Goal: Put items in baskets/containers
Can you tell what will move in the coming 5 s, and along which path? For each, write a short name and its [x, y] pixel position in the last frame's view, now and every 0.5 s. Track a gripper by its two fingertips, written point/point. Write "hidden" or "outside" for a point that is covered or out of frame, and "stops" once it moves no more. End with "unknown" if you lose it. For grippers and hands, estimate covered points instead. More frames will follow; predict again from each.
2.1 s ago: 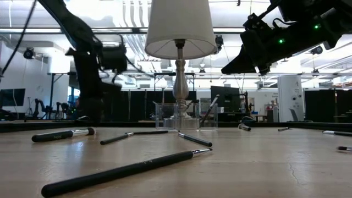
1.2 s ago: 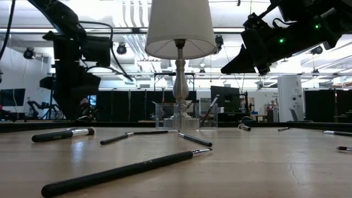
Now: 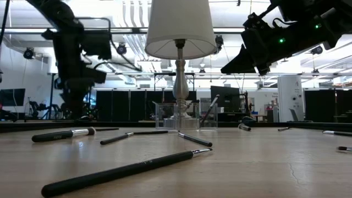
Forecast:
thin black makeup brush: [152, 133] [153, 133] [153, 133] [156, 133] [159, 133] [160, 133] [161, 133] [161, 133] [163, 133] [167, 133] [170, 134]
slim black brush with silver ferrule: [99, 130] [124, 131] [150, 132] [156, 132] [159, 132] [160, 132] [161, 132] [161, 132] [160, 132] stops
robot's left gripper: [77, 115]/[78, 116] [98, 111]/[100, 110] [117, 111]/[117, 111] [136, 115]/[138, 114] [144, 131]/[147, 131] [146, 132]/[149, 132] [151, 129]/[154, 129] [149, 131]/[154, 131] [140, 140]/[143, 142] [126, 147]/[127, 150] [122, 148]/[122, 148]

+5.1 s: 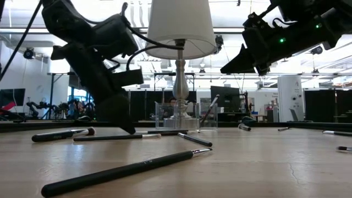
slim black brush with silver ferrule: [157, 132] [153, 122] [157, 113] [161, 111] [162, 109] [180, 76] [183, 72] [184, 77] [183, 88] [180, 102] [178, 111]
robot's left gripper: [123, 144]/[123, 144] [127, 114]/[127, 114] [131, 108]/[131, 108] [131, 108]/[131, 108] [132, 101]/[132, 101] [123, 60]/[123, 59] [113, 55]/[113, 54] [113, 58]/[113, 57] [113, 59]/[113, 58] [113, 59]/[113, 58] [112, 62]/[112, 61]
robot's right gripper: [221, 72]/[221, 72] [201, 75]/[202, 75] [164, 107]/[167, 103] [156, 119]/[158, 115] [163, 115]/[163, 114] [174, 75]/[174, 75] [178, 70]/[178, 70] [182, 80]/[182, 80] [178, 85]/[179, 85] [179, 86]/[181, 87] [178, 80]/[178, 80]

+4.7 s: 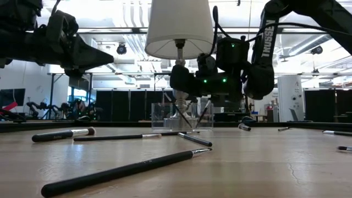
thick black makeup brush: [64, 135] [64, 135] [64, 135] [64, 135] [62, 135] [58, 134] [57, 133] [59, 133] [69, 124] [101, 82] [122, 74]
robot's left gripper: [113, 60]/[113, 59] [113, 57]/[113, 57] [115, 92]/[115, 92] [97, 120]/[97, 120] [78, 121]/[80, 121] [78, 129]/[79, 129] [77, 130]/[78, 131] [75, 138]/[76, 139] [82, 127]/[82, 127] [117, 73]/[118, 72] [139, 52]/[140, 51]
robot's right gripper: [178, 85]/[180, 86] [181, 76]/[181, 76] [202, 79]/[202, 79] stops

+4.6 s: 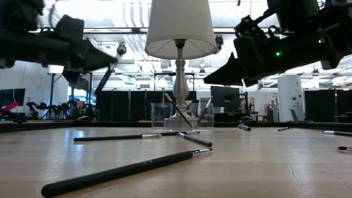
thick black makeup brush: [109, 71] [126, 75] [142, 78] [159, 82] [162, 85] [167, 96] [167, 107] [166, 111] stops
robot's left gripper: [116, 62]/[116, 61] [144, 57]/[145, 56] [157, 69]/[158, 69] [160, 74]/[161, 73] [163, 77]/[164, 77] [169, 88]/[170, 87] [168, 88]/[171, 87] [152, 77]/[152, 77] [121, 73]/[121, 73] stops
robot's right gripper: [204, 81]/[204, 81] [204, 81]/[204, 81] [204, 80]/[204, 80] [204, 79]/[204, 79] [204, 79]/[204, 79] [204, 79]/[204, 79] [204, 79]/[204, 79] [196, 76]/[196, 76] [159, 94]/[159, 94] [164, 91]/[164, 91] [181, 91]/[181, 91]

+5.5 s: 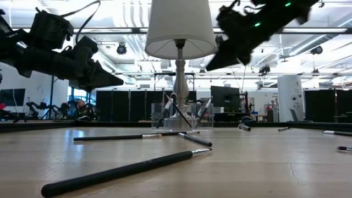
slim brush with reddish bristles: [347, 148] [347, 148] [347, 148] [347, 148] [347, 148] [340, 138] [291, 91] [204, 69] [205, 82] [199, 92] [200, 101]
robot's left gripper: [122, 83]/[122, 83] [118, 91]/[118, 91] [118, 91]/[118, 91] [117, 93]/[117, 93] stops
robot's right gripper: [208, 69]/[208, 69] [289, 89]/[289, 90] outside outside outside outside [246, 67]/[246, 67] [198, 45]/[199, 46] [206, 69]/[206, 69] [199, 81]/[199, 81] [199, 82]/[203, 83]

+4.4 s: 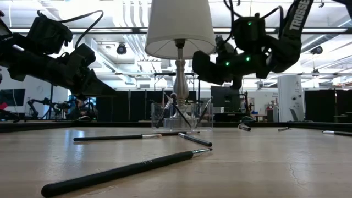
slim brush with pale bristles: [117, 137] [117, 137] [117, 137] [117, 137] [117, 137] [121, 138] [135, 142] [139, 142] [141, 142] [141, 142] [127, 141]
slim brush with reddish bristles: [199, 91] [200, 99] [201, 108] [202, 112] stops
robot's left gripper: [117, 94]/[117, 94] [116, 94]/[116, 94] [115, 99]/[115, 99] [110, 96]/[110, 95] [135, 114]/[136, 115] [146, 132]/[147, 133] [153, 121]/[154, 121] [162, 116]/[165, 114] [168, 118]/[171, 116] [174, 137]/[178, 138] [162, 149]/[163, 151]
robot's right gripper: [198, 79]/[199, 79] [198, 81]/[202, 83] [204, 81]/[208, 82] [222, 70]/[222, 70] [224, 66]/[224, 66] stops

